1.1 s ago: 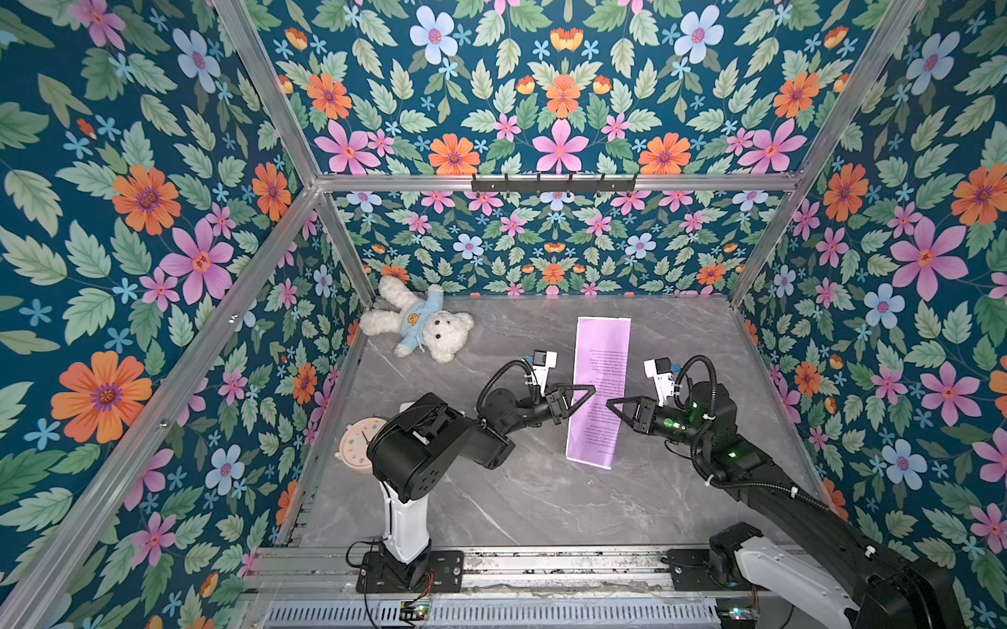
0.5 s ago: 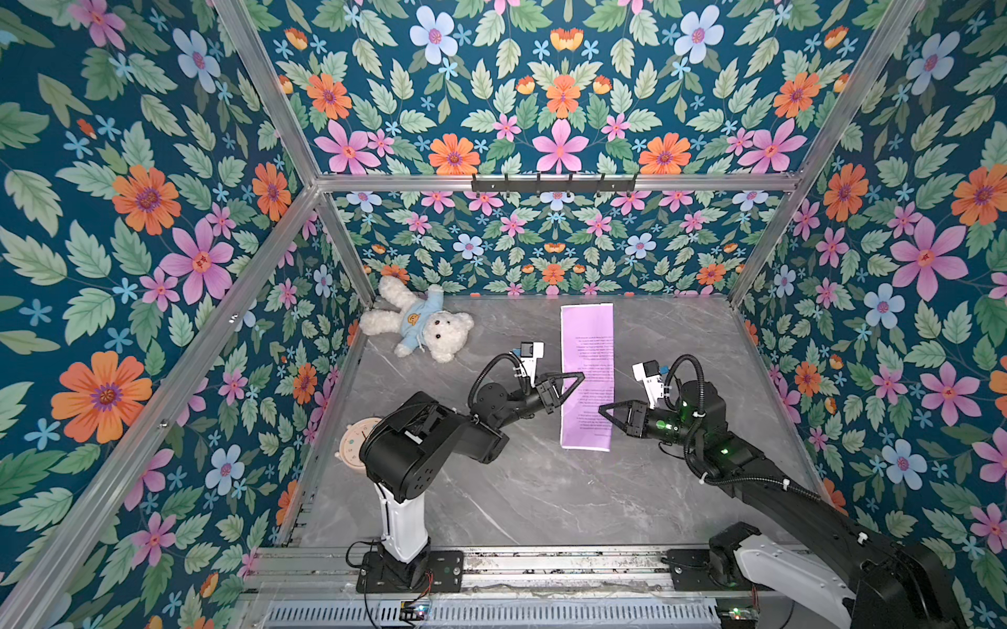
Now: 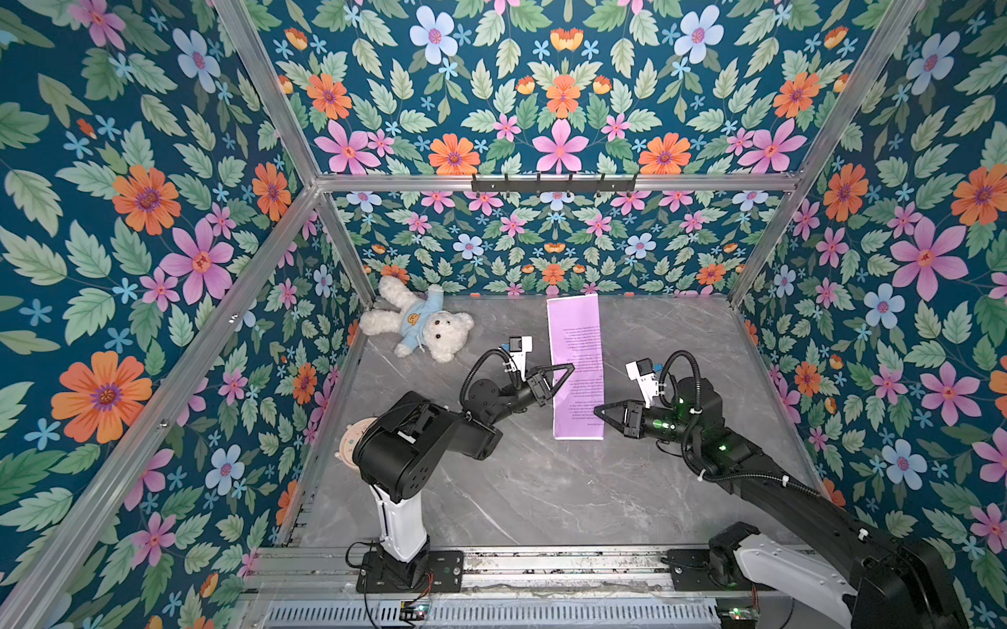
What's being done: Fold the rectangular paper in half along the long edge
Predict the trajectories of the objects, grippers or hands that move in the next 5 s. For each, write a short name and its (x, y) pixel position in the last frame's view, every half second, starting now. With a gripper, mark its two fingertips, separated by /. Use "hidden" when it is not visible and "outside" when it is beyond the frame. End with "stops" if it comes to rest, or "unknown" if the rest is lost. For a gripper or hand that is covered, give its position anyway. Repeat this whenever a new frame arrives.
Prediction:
purple paper: (577, 368) (572, 364) (566, 360) (565, 363) (570, 396) (581, 406) (588, 414) stops
robot's left gripper: (573, 366)/(573, 367) (568, 362)/(568, 362) (562, 359)/(562, 359) (561, 363)/(561, 363) (566, 393)/(566, 393) (544, 394)/(559, 396) (538, 396)/(563, 405) (538, 399)/(565, 409) (555, 409)/(569, 415) (579, 441)/(583, 442) (575, 451)/(578, 452)
robot's right gripper: (594, 410)/(595, 410) (590, 417)/(590, 417) (589, 419)/(589, 419) (583, 407)/(589, 407) (588, 393)/(588, 393) (598, 403)/(598, 403) (609, 418)/(618, 423) (622, 439)/(627, 441) (592, 444)/(595, 445) (597, 428)/(598, 428) (602, 419)/(602, 419)

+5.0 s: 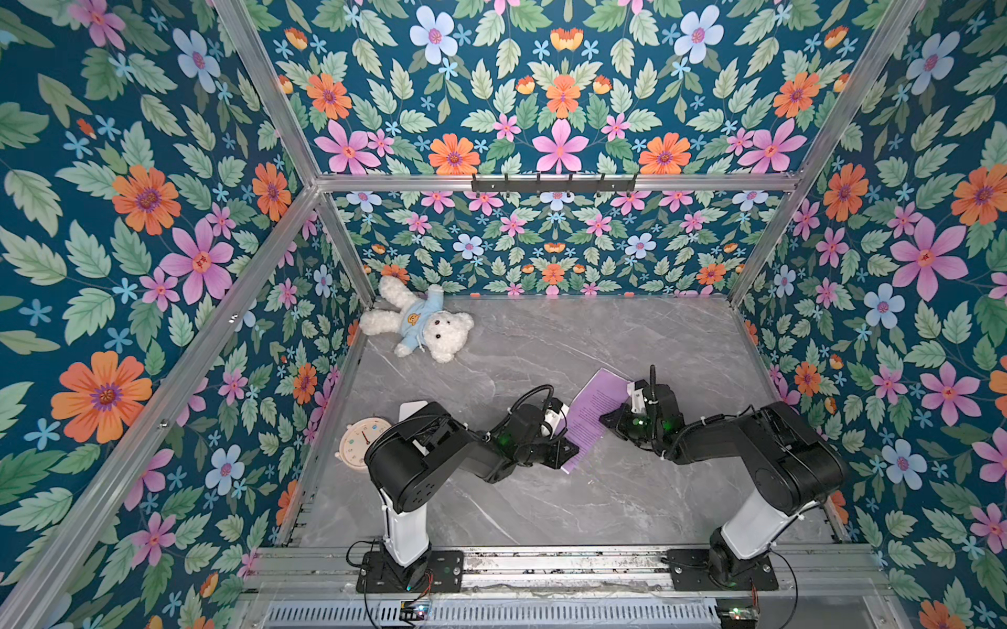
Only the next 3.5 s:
robot's left gripper: (575, 451)/(578, 452) (573, 451)/(576, 451) (572, 450)/(575, 451) (577, 396)/(597, 405) (477, 363)/(512, 371) (408, 393)/(448, 392) (400, 379)/(439, 376) (397, 385)/(436, 380)
robot's right gripper: (602, 419)/(602, 419) (624, 396)/(624, 397) (639, 395)/(640, 395) (660, 372)/(678, 383) (677, 385)/(713, 394) stops

